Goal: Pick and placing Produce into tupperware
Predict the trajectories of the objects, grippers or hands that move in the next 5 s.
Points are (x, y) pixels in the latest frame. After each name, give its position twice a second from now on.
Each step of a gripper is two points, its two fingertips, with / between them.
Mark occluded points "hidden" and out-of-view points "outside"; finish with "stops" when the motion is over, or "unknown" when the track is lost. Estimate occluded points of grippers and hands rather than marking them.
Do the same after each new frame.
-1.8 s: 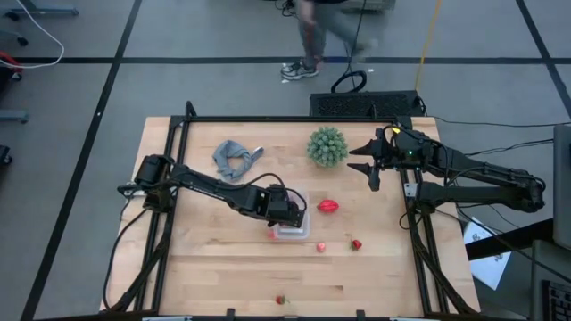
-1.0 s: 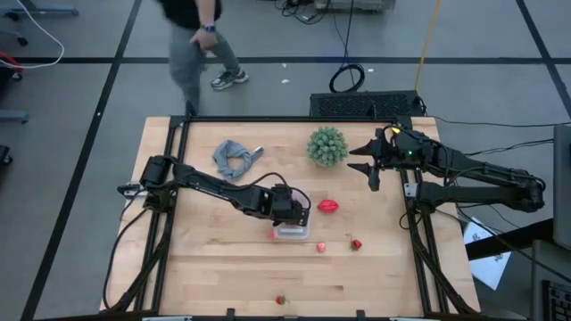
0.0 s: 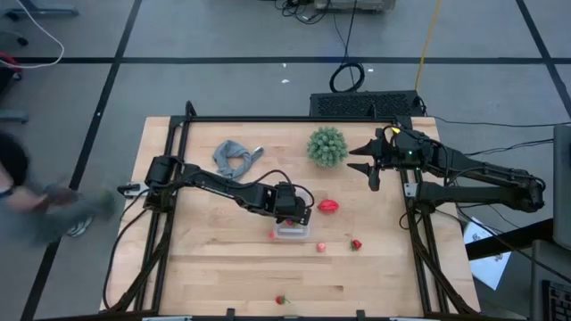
robot's left gripper: (289, 209)/(301, 213) (294, 209)/(305, 214) (294, 209)/(305, 214) (295, 208)/(306, 214) (294, 208)/(305, 214) (293, 208)/(304, 214) (293, 209)/(304, 214) (293, 209)/(304, 214) (295, 208)/(308, 214) (292, 199)/(305, 206) (270, 216)/(282, 227)

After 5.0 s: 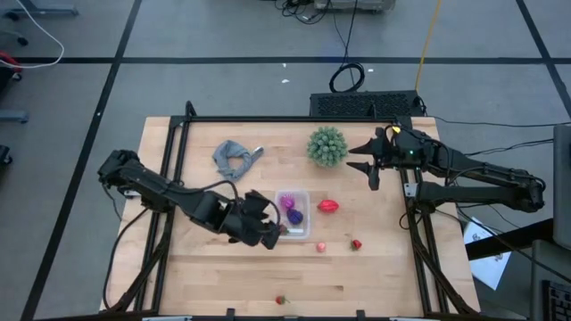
robot's left gripper: (270, 216)/(282, 227) (252, 220)/(263, 234) (257, 231)/(263, 248) (254, 232)/(260, 249) (255, 230)/(262, 246) (254, 227)/(264, 249) (255, 225)/(265, 247) (254, 229)/(263, 250) (255, 231)/(262, 246) (257, 239)/(258, 242) (260, 239)/(264, 246)

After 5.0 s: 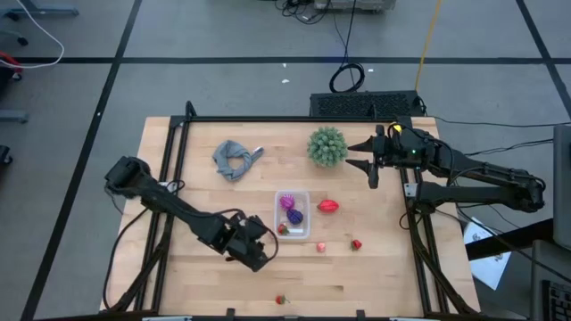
robot's left gripper: (260, 239)/(264, 246) (261, 238)/(265, 248) (266, 236)/(270, 247) (265, 234)/(269, 246) (264, 230)/(269, 241) (268, 230)/(272, 241) (270, 230)/(275, 241) (270, 230)/(275, 241) (270, 230)/(275, 241) (271, 233)/(274, 239) (267, 233)/(270, 239)

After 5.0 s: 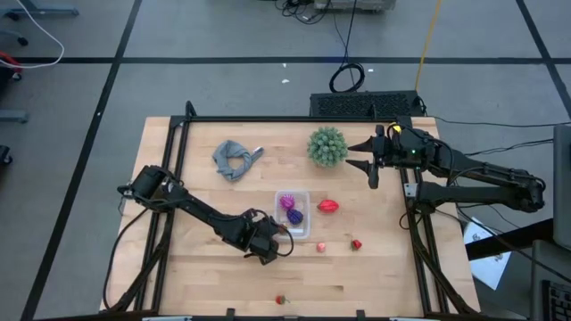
small pink fruit: (271, 235) (261, 235) (283, 216) hidden hidden hidden hidden hidden hidden (282, 213) (282, 213)
robot's left gripper: (267, 233)/(270, 239) (261, 230)/(264, 236) (281, 213)/(283, 220) (286, 217)/(288, 224) (286, 219)/(287, 226) (286, 219)/(287, 226) (286, 217)/(289, 227) (286, 208)/(289, 219) (265, 208)/(268, 220) (237, 199)/(242, 210) (216, 195)/(223, 205)
robot's right gripper: (346, 160)/(347, 149) (346, 159)/(347, 148) (346, 159)/(347, 149) (346, 160)/(347, 148) (346, 159)/(347, 148) (346, 160)/(347, 148) (346, 160)/(347, 148) (346, 160)/(347, 148) (346, 160)/(347, 149) (346, 179)/(344, 167) (347, 163)/(347, 148)

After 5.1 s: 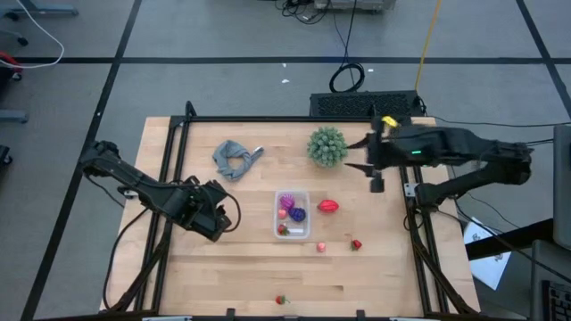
robot's right gripper: (344, 164)/(345, 150) (347, 191)/(347, 179) (338, 200)/(336, 188) (335, 204)/(333, 192) (330, 213)/(327, 199) (327, 219)/(323, 205) stops

